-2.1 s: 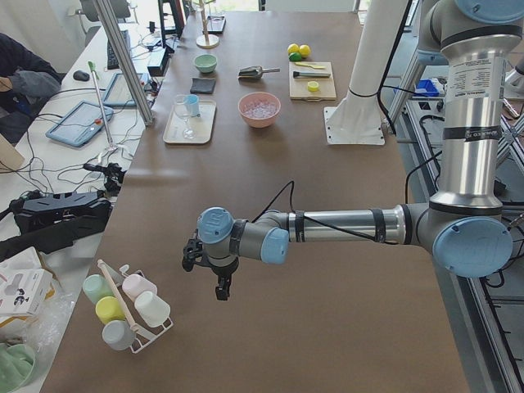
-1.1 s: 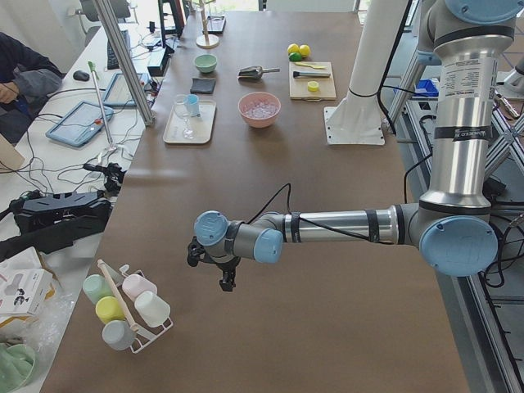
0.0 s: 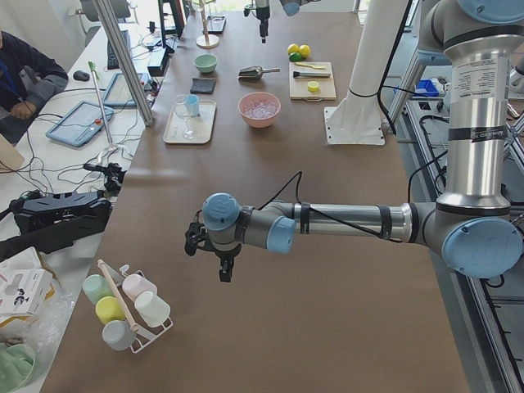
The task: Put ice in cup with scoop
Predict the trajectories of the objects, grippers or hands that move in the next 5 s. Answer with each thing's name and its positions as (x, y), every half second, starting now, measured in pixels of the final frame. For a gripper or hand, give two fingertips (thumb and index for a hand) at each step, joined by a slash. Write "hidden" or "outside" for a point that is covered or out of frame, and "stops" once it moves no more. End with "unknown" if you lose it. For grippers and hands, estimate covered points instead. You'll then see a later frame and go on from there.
metal scoop: (255, 72) (255, 72) (255, 72) (254, 72) (253, 71) (251, 64) (249, 57) (250, 54) (252, 58) (254, 63) (257, 68)
human hand: (25, 104)/(33, 112) (25, 104)/(33, 112) (26, 104)/(33, 113) (26, 104)/(34, 113) (26, 104)/(33, 113) (24, 104)/(32, 113) (21, 100)/(27, 109) (5, 75)/(4, 83) outside outside outside
robot's left gripper: (228, 277)/(232, 249) (231, 214)/(243, 194) (247, 169)/(264, 156) (260, 146)/(278, 140) (265, 140)/(284, 136) (259, 139)/(277, 136) (252, 137)/(269, 137) (247, 132)/(265, 131) (250, 130)/(268, 129) stops
robot's right gripper: (265, 42)/(267, 36) (273, 66)/(275, 59) (275, 74)/(276, 66) (276, 78)/(276, 69) (274, 73)/(274, 70) (273, 70)/(273, 68) (270, 57)/(269, 55) (269, 51)/(267, 49) (270, 42)/(266, 41) (270, 42)/(266, 42) (259, 48)/(255, 49)

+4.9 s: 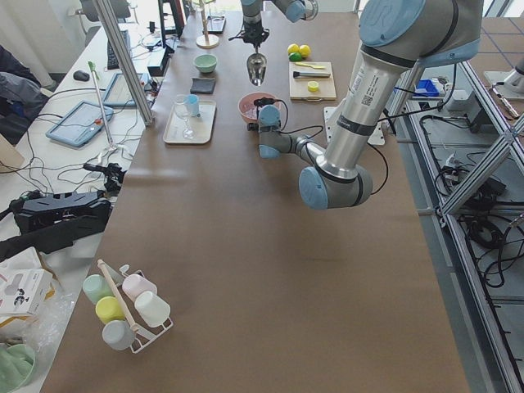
metal scoop: (256, 68) (259, 70) (261, 73) (261, 76) (261, 79) (261, 83) (260, 86) (259, 90) (258, 94) (257, 98) (256, 100)
robot's right gripper: (260, 47)/(256, 47) (261, 49)/(256, 50) (264, 48)/(260, 48) (264, 50)/(260, 50) (264, 54)/(259, 54) (266, 57)/(262, 57) (266, 60)/(262, 60) (264, 67)/(260, 67) (264, 73)/(260, 73) (263, 79)/(259, 78) (263, 82)/(258, 82)

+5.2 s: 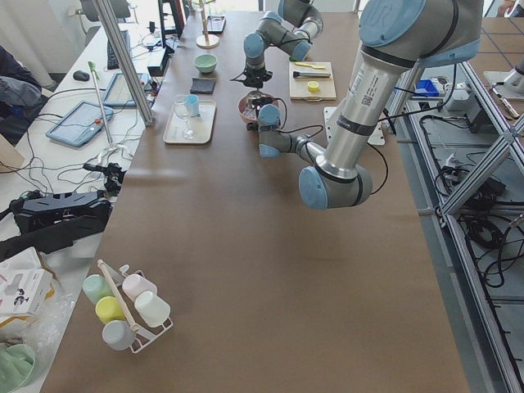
metal scoop: (255, 101) (255, 100) (255, 100) (255, 100) (253, 94) (252, 89) (245, 81) (237, 76) (232, 77) (224, 75) (215, 73)
robot's right gripper: (263, 83)/(259, 82) (263, 82)/(259, 81) (263, 83)/(259, 82) (264, 85)/(260, 84) (267, 81)/(263, 80) (267, 76)/(263, 75) (262, 73)/(258, 71) (256, 73)/(252, 71) (252, 75)/(249, 73) (250, 69)/(247, 67) (241, 67)/(238, 65)

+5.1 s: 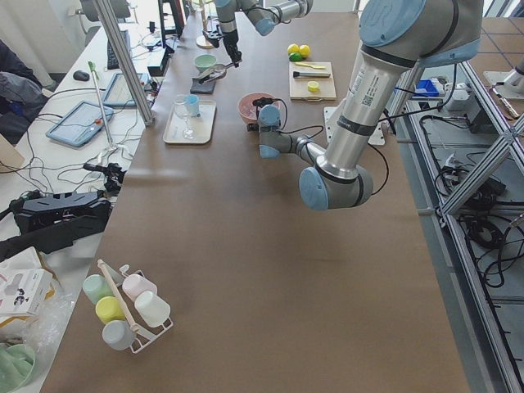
metal scoop: (214, 73) (212, 73) (210, 74) (208, 75) (206, 77) (204, 78) (203, 71) (203, 62) (214, 48) (225, 47) (236, 51)
human hand: outside outside outside outside outside outside outside (6, 79)/(2, 87) (24, 88)/(22, 98) (30, 91)/(27, 101) (31, 91)/(29, 101)
robot's left gripper: (252, 128)/(270, 126) (252, 128)/(270, 126) (252, 128)/(270, 126) (252, 129)/(270, 126) (252, 129)/(270, 126) (252, 129)/(270, 126) (252, 129)/(270, 126) (250, 130)/(268, 128) (241, 140)/(260, 136) (215, 173)/(234, 164) (204, 212)/(220, 199)
robot's right gripper: (239, 67)/(237, 65) (229, 71)/(227, 69) (228, 66)/(227, 64) (231, 62)/(229, 60) (229, 63)/(227, 61) (227, 63)/(225, 61) (226, 62)/(224, 60) (226, 50)/(224, 48) (237, 40)/(235, 38) (251, 37)/(250, 35) (258, 47)/(259, 45)

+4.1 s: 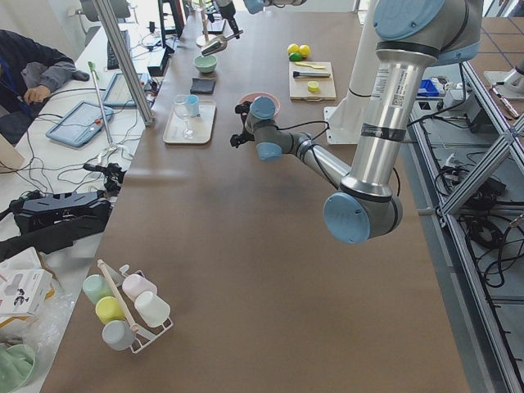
metal scoop: (217, 44) (228, 48) (238, 52) (245, 56) (249, 60) (253, 64) (254, 66) stops
robot's left gripper: (236, 145)/(255, 140) (210, 184)/(228, 174) (203, 220)/(219, 206) (212, 252)/(222, 229) (230, 283)/(231, 255) (238, 293)/(237, 264) (244, 300)/(241, 270) (246, 280)/(242, 251) (247, 278)/(242, 249) (242, 275)/(238, 246) (241, 273)/(237, 244)
robot's right gripper: (240, 39)/(238, 37) (254, 38)/(253, 36) (260, 50)/(260, 48) (267, 61)/(267, 58) (272, 64)/(273, 62) (273, 66)/(274, 64) (275, 68)/(275, 65) (275, 69)/(276, 65) (268, 64)/(270, 56) (254, 40)/(254, 32) (253, 11)/(252, 3)

